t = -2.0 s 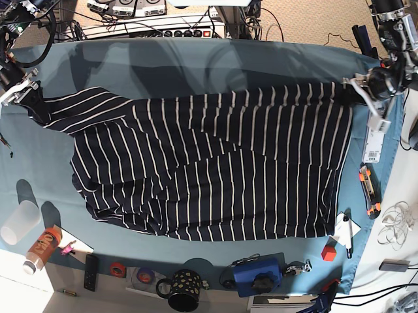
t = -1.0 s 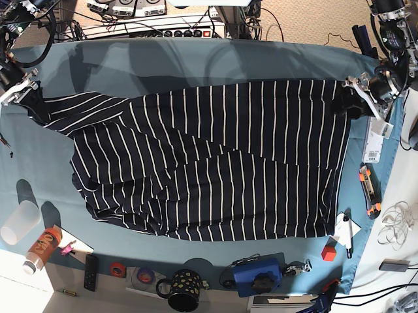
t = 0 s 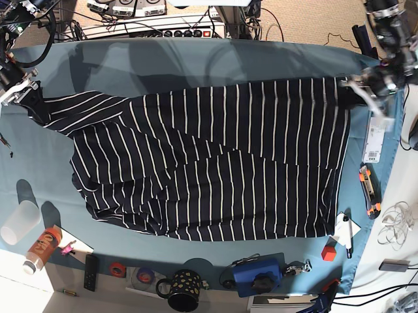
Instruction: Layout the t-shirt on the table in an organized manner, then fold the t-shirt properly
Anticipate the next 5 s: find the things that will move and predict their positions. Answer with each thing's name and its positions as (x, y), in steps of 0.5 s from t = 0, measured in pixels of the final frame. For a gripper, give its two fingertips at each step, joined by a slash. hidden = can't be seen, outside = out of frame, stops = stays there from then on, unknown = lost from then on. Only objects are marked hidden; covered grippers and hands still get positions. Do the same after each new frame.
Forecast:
dark striped t-shirt: (217, 160) (216, 160) (215, 161) (214, 161) (215, 163) (216, 164) (213, 169) (211, 172) stops
robot's left gripper: (344, 110)/(343, 110) (362, 89)/(361, 89) (391, 70)/(391, 70) (395, 81)/(394, 81) (415, 112)/(414, 112) (396, 125)/(396, 125) (369, 177)/(368, 177) (364, 193)/(363, 192) (364, 191)/(352, 189) (408, 185)/(396, 185) (411, 148)/(401, 148)
robot's right gripper: (52, 116)/(52, 116) (41, 112)/(41, 112) (39, 97)/(39, 97) (10, 151)/(10, 152) outside (59, 161)/(58, 161) (62, 171)/(61, 171) (65, 184)/(65, 184) (91, 191)/(82, 191) (36, 184)/(31, 182) (71, 127)/(67, 125)

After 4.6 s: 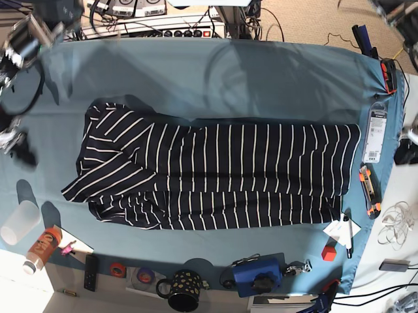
dark striped t-shirt: (212, 172) (212, 172) (212, 172) (213, 173) (212, 172) (212, 172) (211, 172) (212, 168) (210, 164) (203, 152) (200, 140)
robot's left gripper: (411, 165)/(400, 166) (411, 148)/(401, 148) (411, 148)/(401, 149) (383, 137)/(371, 136) (361, 134)/(346, 133) (360, 134)/(344, 132) (357, 133)/(339, 133) (351, 130)/(350, 131) (346, 123)/(345, 123) (348, 102)/(347, 102) (357, 81)/(356, 81)
robot's right gripper: (40, 160)/(35, 158) (87, 121)/(82, 119) (120, 123)/(114, 121) (122, 121)/(121, 121) (112, 118)/(111, 118) (110, 118)/(110, 118) (110, 118)/(110, 118) (101, 114)/(100, 114) (83, 112)/(82, 112) (64, 99)/(63, 99) (53, 68)/(52, 68)

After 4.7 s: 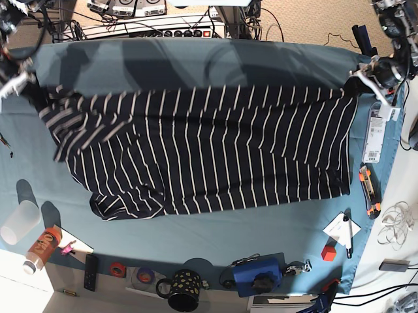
dark striped t-shirt: (200, 147) (200, 136) (199, 124) (199, 119) (199, 119) (199, 118) (198, 117) (197, 117) (197, 117) (197, 117) (183, 131)
robot's left gripper: (352, 96)/(351, 96) (360, 76)/(358, 76) (375, 83)/(364, 82) (388, 94)/(375, 92) (394, 127)/(380, 126) (394, 127)/(380, 126) (394, 128)/(380, 126) (394, 129)/(380, 127) stops
robot's right gripper: (49, 101)/(48, 100) (54, 56)/(54, 56) (57, 54)/(52, 53) (13, 99)/(8, 98) (49, 148)/(41, 148) (80, 121)/(78, 122) (63, 115)/(62, 115) (54, 164)/(46, 164) (110, 163)/(99, 171) (114, 159)/(113, 160) (85, 205)/(84, 205)

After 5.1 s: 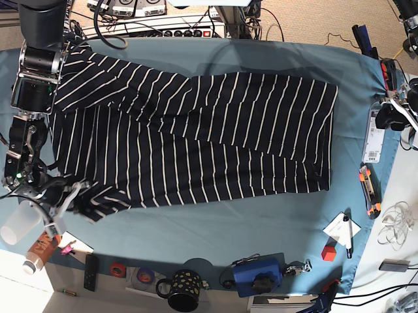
robot's right gripper: (85, 202)/(85, 202) (94, 198)/(87, 201) (78, 212)/(78, 213) (56, 210)/(44, 210) (92, 184)/(80, 190) (84, 213)/(83, 213) (94, 200)/(86, 204) (95, 207)/(87, 211) (70, 195)/(63, 195) (90, 148)/(89, 148) (108, 122)/(107, 122)

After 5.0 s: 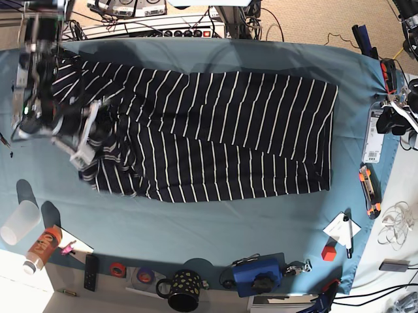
robot's right gripper: (108, 122)/(107, 122) (100, 117)/(90, 125) (81, 155)/(70, 162) (80, 161)/(70, 167) (89, 156)/(79, 162) (82, 193)/(82, 193) (80, 182)/(70, 185) (104, 167)/(93, 170) (101, 173)/(100, 173) (100, 191)/(97, 192) (103, 190)/(95, 193)

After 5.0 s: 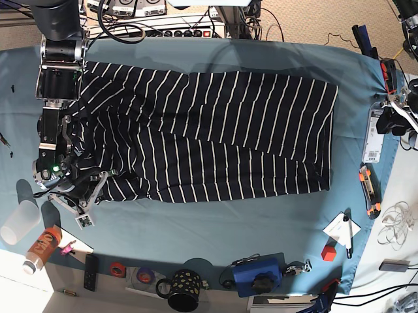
robot's left gripper: (396, 136)/(382, 135) (396, 136)/(382, 135) (396, 136)/(382, 135) (396, 136)/(382, 135) (396, 137)/(382, 136) (396, 137)/(382, 136) (396, 137)/(382, 136) (396, 137)/(382, 136) (396, 137)/(382, 136) (387, 134)/(373, 133) (385, 136)/(371, 135)
robot's right gripper: (103, 190)/(95, 193) (101, 175)/(93, 177) (98, 190)/(97, 190) (87, 218)/(87, 218) (34, 199)/(33, 199) (96, 151)/(93, 150) (115, 161)/(115, 162) (120, 140)/(118, 141) (86, 167)/(78, 172) (121, 159)/(112, 168) (120, 154)/(111, 163)

